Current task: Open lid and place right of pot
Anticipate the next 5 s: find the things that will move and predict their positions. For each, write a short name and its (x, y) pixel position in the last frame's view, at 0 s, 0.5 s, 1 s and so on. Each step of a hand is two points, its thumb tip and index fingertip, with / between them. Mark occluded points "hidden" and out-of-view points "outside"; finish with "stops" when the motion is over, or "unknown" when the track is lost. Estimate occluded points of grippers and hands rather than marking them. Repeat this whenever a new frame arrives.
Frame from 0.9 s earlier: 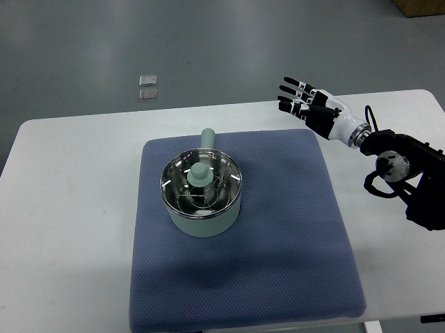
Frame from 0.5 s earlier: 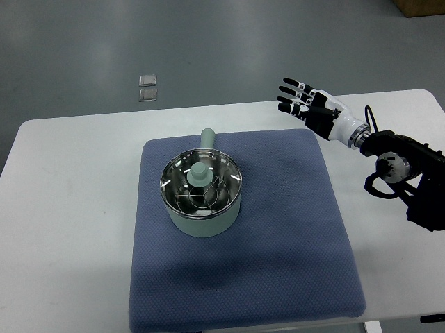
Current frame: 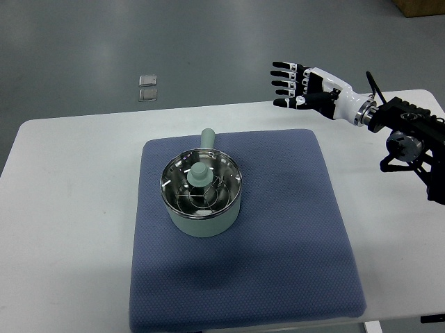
glass lid with green knob: (201, 182) (201, 182) (201, 182) (201, 182) (201, 182) (201, 182) (201, 182) (201, 182) (200, 182) (200, 183) (211, 170)
white and black robot hand: (274, 103)/(273, 64) (263, 140)/(228, 97) (255, 162)/(202, 130) (234, 166)/(176, 144) (218, 173)/(161, 153) (215, 178)/(163, 160) (212, 178)/(168, 165) (209, 179)/(173, 171) (206, 178)/(183, 174) (203, 178)/(186, 177) (215, 163)/(199, 163)

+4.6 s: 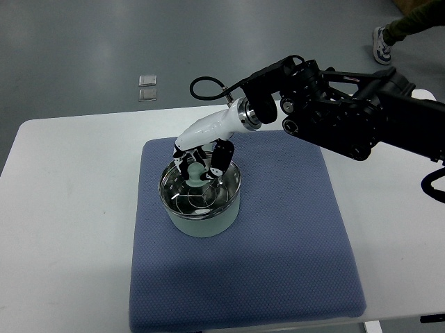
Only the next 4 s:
glass lid with green knob: (200, 183) (214, 167) (229, 151) (244, 142) (260, 160) (276, 178) (279, 180) (285, 185) (288, 185)
white and black robot hand: (202, 178)/(186, 178) (218, 160)/(203, 159) (234, 142)/(220, 140) (250, 131)/(238, 129) (266, 150)/(257, 148) (282, 169)/(276, 167) (285, 171)/(278, 171) (292, 181)/(269, 167) (298, 185)/(252, 150)

